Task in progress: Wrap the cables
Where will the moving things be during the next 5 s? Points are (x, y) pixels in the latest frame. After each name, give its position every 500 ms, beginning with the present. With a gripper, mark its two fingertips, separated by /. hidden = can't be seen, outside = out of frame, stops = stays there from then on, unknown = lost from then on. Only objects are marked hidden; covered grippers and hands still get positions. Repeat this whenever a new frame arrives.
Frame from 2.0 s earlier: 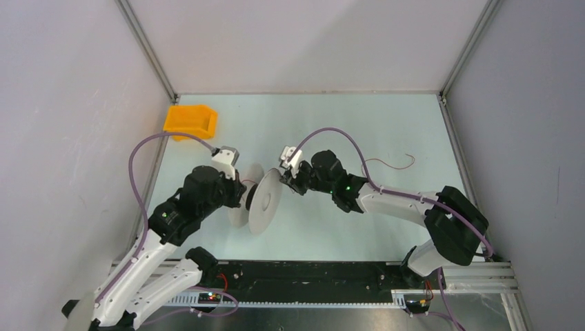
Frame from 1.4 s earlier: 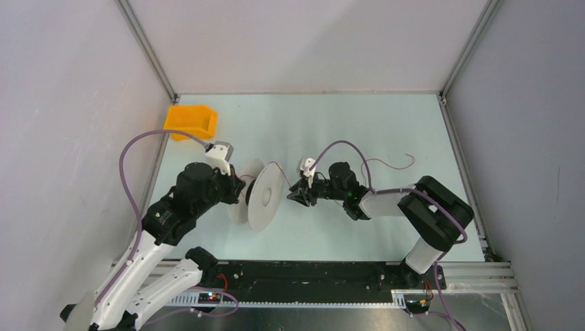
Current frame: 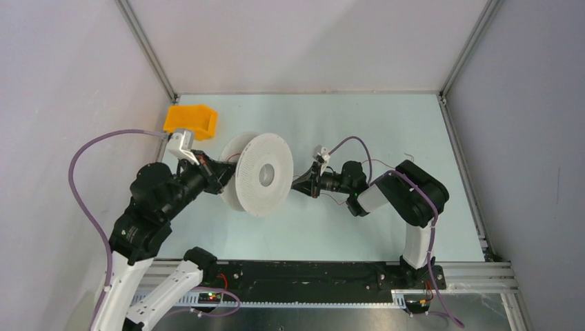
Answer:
white perforated spool: (257, 174) (251, 158) (242, 163) (234, 170) (225, 176) (244, 192) (257, 202) (261, 198) (257, 190) (245, 182) (234, 176)
thin red wire: (318, 181) (298, 186) (282, 189) (265, 193) (248, 198) (272, 191) (286, 186) (289, 184) (287, 183) (277, 179) (268, 175)
robot's left gripper: (237, 163)/(237, 163) (229, 152)/(229, 152) (206, 147)/(206, 147) (200, 156)/(200, 156) (209, 171)/(209, 171) (230, 182)/(230, 182) (251, 196)/(251, 196) (248, 188)/(248, 188) (241, 180)/(241, 180) (227, 175)/(227, 175) (214, 173)/(214, 173)
robot's right gripper: (289, 185)/(289, 184) (283, 198)/(284, 196) (277, 211)/(277, 211) (254, 223)/(254, 223) (255, 207)/(255, 207) (258, 186)/(258, 186) (283, 171)/(283, 170) (292, 172)/(293, 169) (290, 182)/(291, 180) (287, 190)/(288, 188) (283, 193)/(284, 190)

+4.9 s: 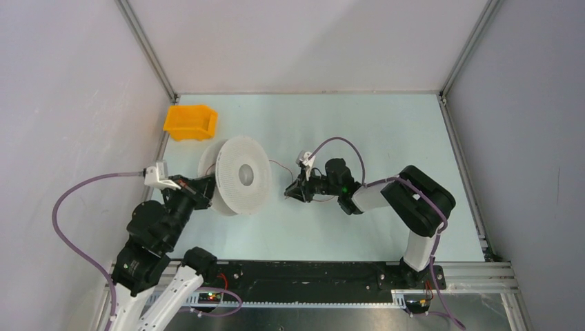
white perforated spool: (235, 176) (231, 173) (228, 171) (218, 168) (201, 164) (205, 166) (219, 171) (239, 184) (251, 196) (258, 200) (260, 196)
thin red wire: (270, 175) (262, 175) (254, 179) (243, 183) (227, 188) (228, 189) (233, 193) (244, 196) (258, 193) (270, 190) (279, 189)
robot's left gripper: (215, 173)/(215, 173) (210, 173)/(210, 173) (208, 173)/(208, 173) (195, 171)/(195, 171) (181, 172)/(181, 172) (180, 172)/(180, 172) (206, 171)/(206, 171) (228, 178)/(228, 178) (244, 188)/(244, 188) (248, 191)/(248, 191) (246, 185)/(246, 185)
robot's right gripper: (284, 193)/(285, 190) (277, 195)/(279, 191) (268, 208)/(270, 205) (267, 216)/(267, 216) (257, 235)/(257, 235) (263, 247)/(263, 247) (256, 227)/(256, 227) (250, 198)/(250, 198) (260, 174)/(261, 174) (275, 172)/(276, 169) (290, 181)/(291, 179)

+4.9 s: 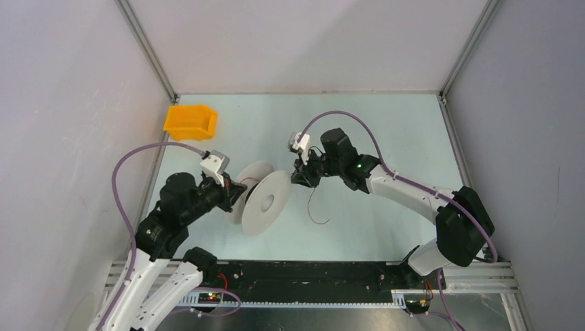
white perforated spool: (260, 197) (263, 194) (261, 182) (260, 173) (260, 168) (262, 154) (258, 141) (247, 135) (242, 130) (235, 126) (228, 123)
thin red wire: (280, 189) (269, 189) (264, 180) (262, 172) (261, 168) (271, 165) (274, 160) (266, 152) (259, 145) (252, 140) (247, 140)
robot's left gripper: (246, 186)/(246, 186) (247, 181)/(247, 181) (243, 170)/(243, 170) (239, 164)/(239, 164) (238, 162)/(238, 162) (236, 149)/(236, 149) (236, 142)/(236, 142) (228, 141)/(228, 141) (230, 138)/(230, 138) (222, 138)/(222, 138) (217, 137)/(217, 137)
robot's right gripper: (290, 181)/(291, 178) (293, 184)/(294, 180) (300, 187)/(303, 181) (296, 193)/(302, 182) (299, 178)/(299, 178) (291, 186)/(291, 186) (280, 175)/(280, 175) (291, 162)/(291, 162) (275, 156)/(275, 156) (256, 144)/(256, 144) (261, 152)/(261, 152)

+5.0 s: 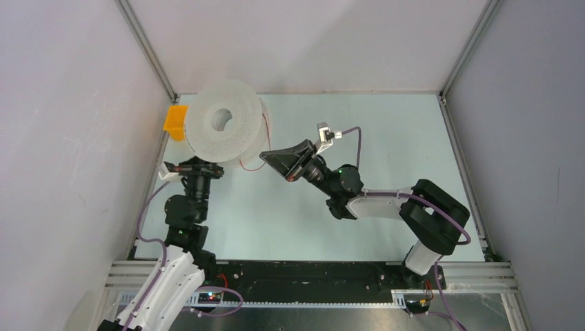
white perforated spool: (228, 123) (225, 121) (228, 122) (240, 126) (246, 125) stops
robot's left gripper: (217, 137)/(217, 137) (218, 135)/(218, 135) (219, 136)/(219, 136) (228, 140)/(228, 140) (235, 137)/(235, 137) (236, 137)/(236, 137) (232, 136)/(232, 136) (235, 139)/(235, 139) (235, 138)/(235, 138) stops
robot's right gripper: (261, 152)/(261, 152) (259, 146)/(259, 146) (261, 148)/(261, 148) (274, 142)/(274, 142) (270, 137)/(270, 137) (266, 131)/(266, 131) (256, 132)/(256, 132) (253, 139)/(253, 139) (254, 138)/(254, 138) (262, 142)/(264, 142) (280, 140)/(283, 139)

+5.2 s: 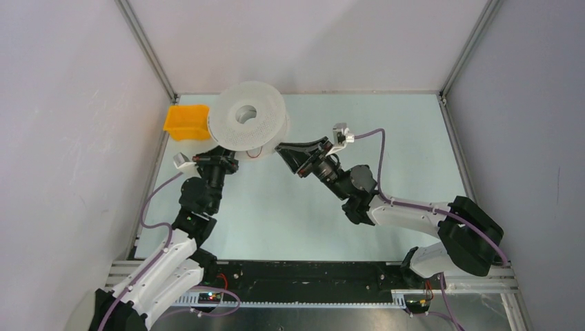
robot's right gripper: (277, 146)/(279, 144) (266, 159)/(268, 156) (260, 154)/(261, 152) (254, 149)/(254, 149) (251, 143)/(251, 143) (253, 138)/(253, 138) (253, 140)/(253, 140) (252, 146)/(252, 146) (256, 147)/(257, 146) (253, 148)/(258, 146) (266, 151)/(272, 149)

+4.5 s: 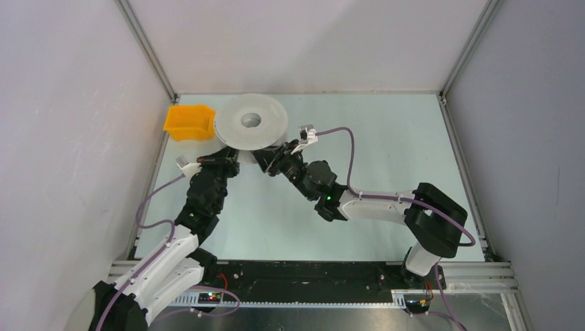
white perforated spool: (251, 127) (256, 125) (260, 124) (282, 134) (302, 152) (306, 165) (304, 170) (302, 175) stops
robot's left gripper: (238, 140)/(238, 140) (240, 138)/(240, 138) (244, 135)/(244, 135) (267, 141)/(267, 141) (289, 156)/(289, 156) (292, 168)/(292, 168) (293, 172)/(293, 170) (286, 179)/(287, 175) (279, 186)/(281, 178) (266, 190)/(269, 181) (259, 170)/(265, 159)
robot's right gripper: (253, 148)/(258, 146) (266, 151)/(273, 149) (297, 166)/(304, 163) (326, 176)/(333, 171) (333, 176)/(341, 172) (333, 176)/(341, 172) (334, 177)/(342, 173) (335, 178)/(343, 174) (334, 178)/(343, 175) (334, 182)/(343, 178) (334, 192)/(356, 185)

